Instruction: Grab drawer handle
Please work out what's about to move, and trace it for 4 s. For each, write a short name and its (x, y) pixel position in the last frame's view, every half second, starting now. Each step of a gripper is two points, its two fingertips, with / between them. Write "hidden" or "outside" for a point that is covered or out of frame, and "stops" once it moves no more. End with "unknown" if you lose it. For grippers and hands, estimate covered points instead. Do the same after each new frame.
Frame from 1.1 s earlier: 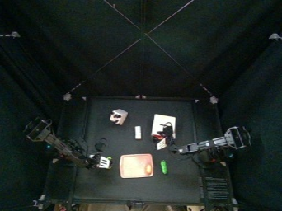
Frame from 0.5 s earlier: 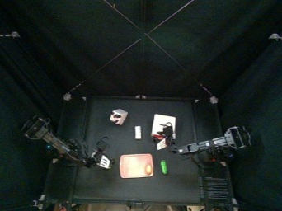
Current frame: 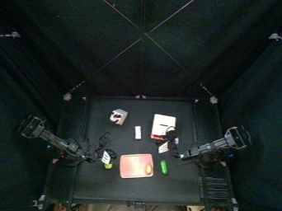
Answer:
left gripper: (116, 154)/(115, 158) (120, 144)/(119, 147) (131, 135)/(131, 137) (142, 128)/(142, 129) (147, 127)/(147, 129) (152, 126)/(152, 128) (156, 126)/(156, 127) stops
right gripper: (156, 144)/(161, 140) (158, 144)/(167, 141) (159, 144)/(169, 141) (160, 143)/(171, 142) (159, 142)/(170, 141) (159, 141)/(170, 141) stops

